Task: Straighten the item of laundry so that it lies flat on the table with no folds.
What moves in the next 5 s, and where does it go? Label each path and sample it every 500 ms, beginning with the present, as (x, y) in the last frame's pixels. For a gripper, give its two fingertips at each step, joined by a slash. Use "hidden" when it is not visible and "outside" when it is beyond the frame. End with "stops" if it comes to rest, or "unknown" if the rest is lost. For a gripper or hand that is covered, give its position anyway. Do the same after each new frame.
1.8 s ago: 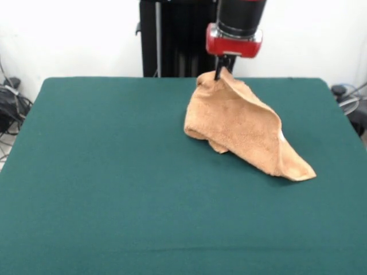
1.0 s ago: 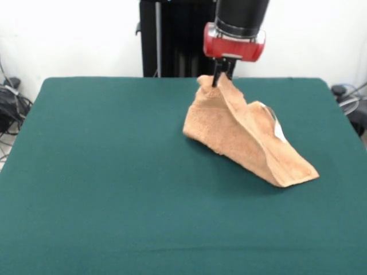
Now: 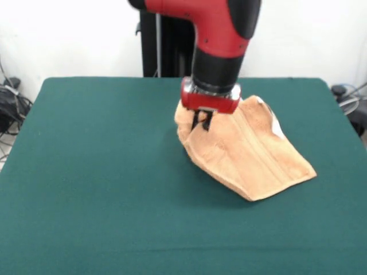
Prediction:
orange towel: (242, 147) (236, 146) (235, 147) (234, 147) (233, 151) (230, 153) (228, 155) (227, 156) (227, 158) (227, 161) (227, 164)
gripper: (203, 133)/(203, 133) (181, 161)/(181, 161) (180, 161)/(180, 161) (181, 147)/(181, 147) (184, 158)/(184, 158) (184, 173)/(184, 173) (184, 186)/(184, 186) (189, 184)/(189, 184) (200, 181)/(200, 181) (199, 194)/(199, 194) (198, 200)/(198, 200)

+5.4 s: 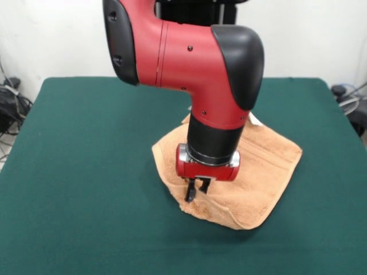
orange towel: (227, 165) (227, 165) (227, 166) (227, 166) (227, 168) (227, 169) (228, 169) (230, 169) (232, 168) stops
gripper: (196, 204)/(196, 204) (196, 205)/(196, 205) (196, 206)/(196, 206) (196, 206)/(196, 206) (215, 212)/(192, 210) (215, 214)/(192, 212) (219, 214)/(195, 213) (226, 216)/(202, 215) (241, 201)/(216, 201) (276, 145)/(248, 145) (292, 112)/(259, 112)

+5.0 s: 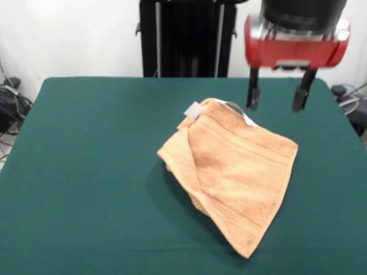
gripper: (292, 111)/(259, 111) (331, 52)/(294, 51) (353, 48)/(318, 45) (328, 102)/(298, 99) (296, 127)/(270, 123) (275, 139)/(251, 134) (255, 155)/(231, 149) (246, 166)/(224, 161) (212, 164)/(190, 158) (201, 166)/(179, 160) (201, 175)/(179, 170)

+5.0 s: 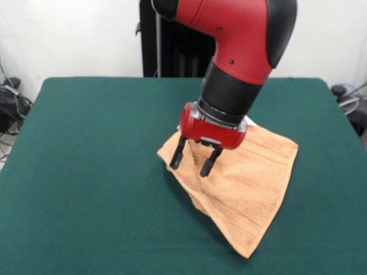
orange towel: (233, 170) (231, 171) (228, 174) (225, 176) (213, 184) stops
gripper: (201, 175)/(179, 170) (200, 182)/(179, 178) (193, 186)/(173, 182) (185, 186)/(165, 181) (161, 170)/(137, 163) (131, 154)/(118, 150) (136, 160)/(136, 160) (161, 170)/(161, 170) (182, 164)/(182, 164) (188, 156)/(188, 156) (200, 155)/(200, 155)

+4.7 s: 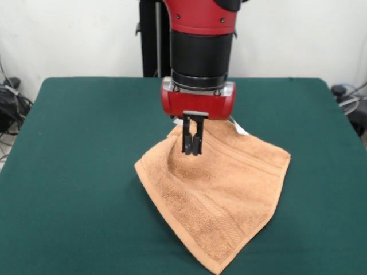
orange towel: (213, 184) (213, 184) (213, 184) (213, 184) (213, 184) (213, 184) (213, 184) (208, 180) (201, 177) (195, 177) (180, 180)
gripper: (192, 155)/(192, 155) (204, 155)/(204, 155) (213, 158)/(213, 158) (218, 159)/(218, 159) (215, 162)/(215, 162) (209, 165)/(209, 165) (190, 163)/(190, 163) (168, 163)/(168, 163) (160, 166)/(160, 166) (153, 169)/(153, 169) (136, 171)/(136, 171)

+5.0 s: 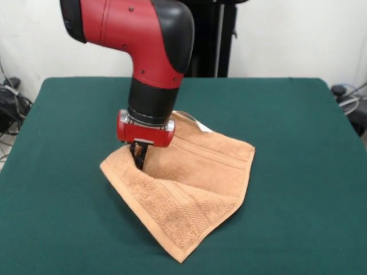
gripper: (136, 172)/(136, 172) (141, 168)/(141, 168) (150, 167)/(150, 167) (148, 164)/(148, 164) (147, 163)/(147, 163) (131, 159)/(131, 159) (136, 146)/(136, 146) (147, 142)/(147, 142) (146, 143)/(146, 143) (144, 156)/(144, 156) (140, 171)/(140, 171)

